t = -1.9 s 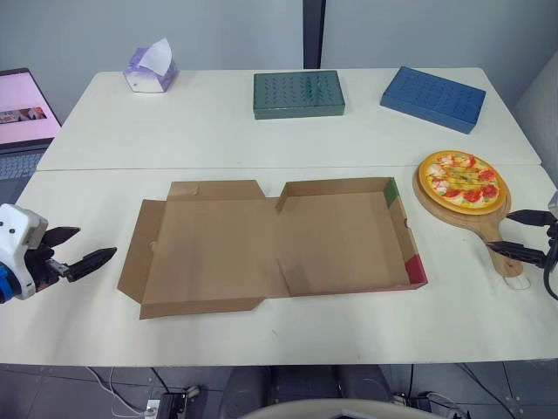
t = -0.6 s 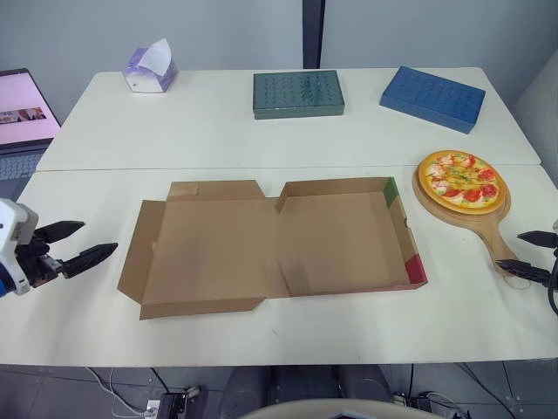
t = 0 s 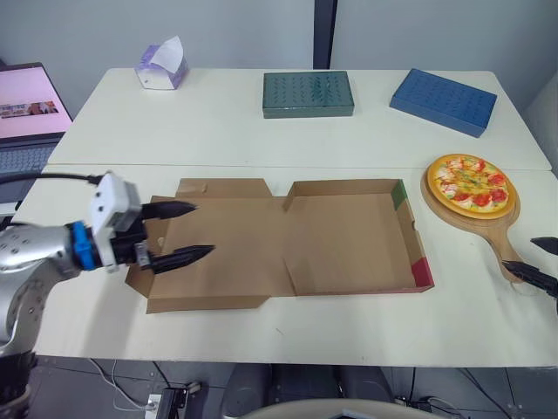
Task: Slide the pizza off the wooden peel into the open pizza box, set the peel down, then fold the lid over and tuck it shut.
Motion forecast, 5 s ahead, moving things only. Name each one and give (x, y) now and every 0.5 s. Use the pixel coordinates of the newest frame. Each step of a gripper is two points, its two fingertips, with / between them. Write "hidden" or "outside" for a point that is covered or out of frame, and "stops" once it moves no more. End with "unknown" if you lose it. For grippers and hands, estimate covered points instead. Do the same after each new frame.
round pizza: (472, 186) (468, 184) (471, 186) (469, 185) (463, 175) (433, 173) (397, 173) (380, 184) (376, 195) (363, 210) (338, 243)
wooden pizza peel: (475, 209) (473, 207) (475, 208) (473, 208) (468, 199) (443, 193) (414, 187) (402, 190) (401, 195) (401, 190) (418, 169)
left gripper: (197, 207)/(215, 247) (281, 196)/(283, 253) (289, 201)/(290, 259) (297, 197)/(297, 258) (293, 192)/(295, 249) (276, 190)/(281, 245) (257, 190)/(265, 242) (250, 192)/(259, 244) (253, 196)/(261, 248) (258, 200)/(264, 251) (260, 199)/(266, 251)
right gripper: (530, 240)/(502, 262) (541, 247)/(507, 266) (492, 241)/(485, 247) (480, 237)/(480, 241) (479, 230)/(480, 235) (471, 217)/(469, 228) (462, 202)/(455, 220) (458, 196)/(451, 217) (457, 195)/(452, 216) (459, 187)/(455, 210) (480, 172)/(474, 195)

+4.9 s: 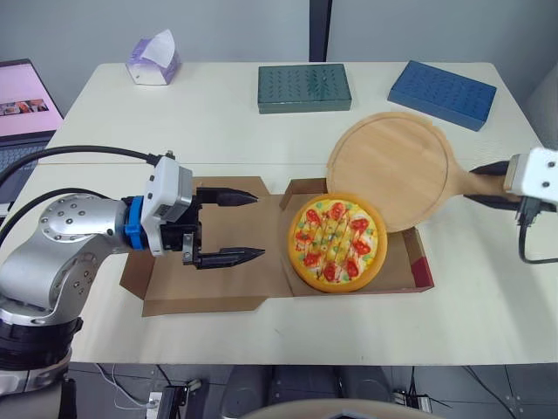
wooden pizza peel: (406, 173) (466, 155) (472, 181) (476, 203) (477, 207) (477, 209) (477, 211) (476, 212) stops
cardboard pizza box: (276, 243) (277, 242) (277, 242) (277, 242) (279, 242) (280, 241) (280, 240) (280, 240) (279, 241) (271, 234) (256, 215)
left gripper: (259, 199)/(265, 251) (266, 197)/(272, 250) (283, 191)/(287, 248) (297, 186)/(300, 247) (291, 195)/(293, 252) (249, 234)/(249, 271) (207, 273)/(206, 289) (186, 291)/(185, 299) (179, 295)/(181, 303) (170, 282)/(172, 289) (157, 244)/(160, 249)
right gripper: (467, 172)/(463, 195) (532, 173)/(517, 195) (513, 210)/(503, 223) (497, 242)/(492, 248) (480, 247)/(482, 256) (430, 216)/(434, 243) (381, 184)/(386, 230) (361, 171)/(367, 224) (361, 169)/(367, 221) (361, 165)/(365, 217) (362, 164)/(363, 210)

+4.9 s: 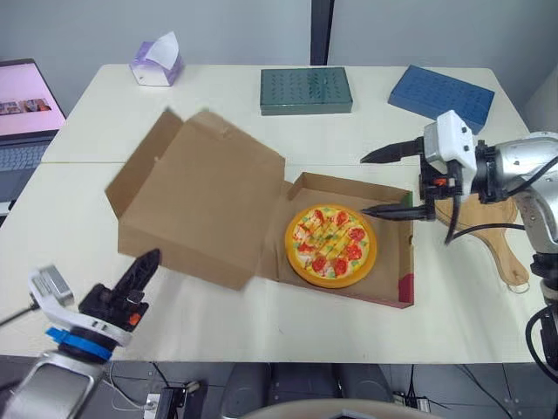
round pizza: (330, 245) (317, 243) (302, 245) (284, 233) (278, 225) (278, 225) (277, 225) (276, 224) (277, 225) (279, 227) (277, 232)
cardboard pizza box: (255, 218) (256, 197) (265, 183) (283, 178) (288, 169) (289, 167) (287, 166) (286, 165) (284, 180) (282, 203) (280, 220)
left gripper: (158, 249)/(160, 254) (154, 214)/(156, 218) (163, 173)/(163, 177) (198, 126)/(199, 129) (209, 106)/(210, 110) (209, 103)/(210, 107) (209, 101)/(210, 104) (209, 101)/(210, 104) (210, 122)/(211, 125) (212, 152)/(214, 156) (205, 181)/(208, 185)
right gripper: (360, 161)/(361, 210) (374, 184)/(376, 208) (382, 215)/(384, 219) (362, 253)/(364, 258) (375, 175)/(362, 194) (391, 103)/(365, 125) (385, 102)/(371, 110) (374, 107)/(371, 110) (366, 126)/(363, 128) (357, 154)/(354, 158) (358, 183)/(356, 187)

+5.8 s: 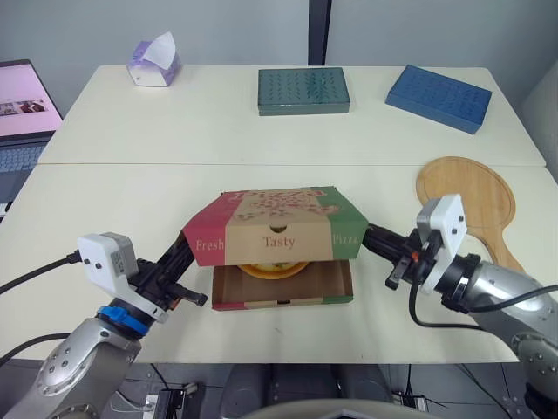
left gripper: (191, 226)/(195, 230) (178, 245)/(191, 258) (165, 264)/(187, 287) (209, 237)/(220, 250) (254, 209)/(253, 213) (252, 236)/(251, 239) (255, 238)/(255, 242) (257, 239)/(257, 242) (259, 241)/(258, 245) (261, 253)/(260, 257) (261, 261)/(260, 265)
right gripper: (363, 226)/(360, 232) (373, 238)/(363, 257) (384, 250)/(365, 281) (377, 241)/(368, 259) (371, 233)/(371, 237) (357, 252)/(357, 256) (348, 256)/(349, 260) (340, 248)/(339, 280) (333, 242)/(330, 296) (329, 241)/(324, 293) (330, 241)/(321, 292)

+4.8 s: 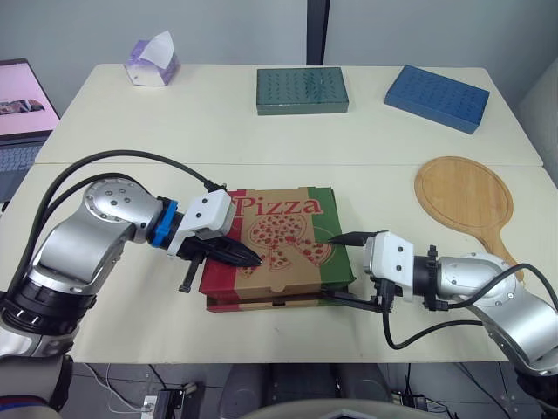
right gripper: (327, 240)/(320, 292) (333, 242)/(323, 293) (370, 239)/(358, 285) (357, 269)/(355, 281) (358, 273)/(358, 282) (367, 267)/(366, 284) (345, 252)/(341, 300) (331, 239)/(323, 292) (325, 247)/(319, 286) (321, 261)/(318, 282) (317, 274)/(317, 278)

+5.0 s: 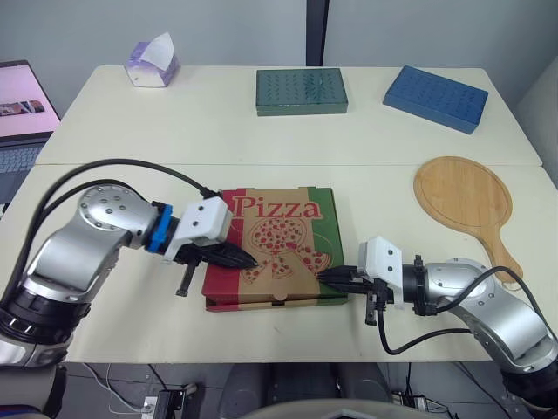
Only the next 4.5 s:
cardboard pizza box: (275, 250) (275, 250) (275, 250) (276, 250) (277, 251) (278, 251) (278, 251) (287, 245) (298, 237) (304, 234)
left gripper: (256, 263)/(255, 266) (231, 271)/(230, 275) (205, 279)/(204, 283) (212, 279)/(211, 282) (219, 278)/(218, 282) (225, 278)/(224, 281) (173, 237)/(173, 240) (215, 235)/(214, 239) (239, 228)/(238, 232) (190, 232)/(190, 236)
right gripper: (317, 274)/(317, 278) (316, 275)/(316, 279) (316, 275)/(316, 279) (317, 276)/(317, 280) (317, 276)/(317, 280) (318, 277)/(318, 280) (338, 228)/(339, 231) (349, 240)/(350, 244) (359, 241)/(360, 245) (406, 218)/(407, 222)

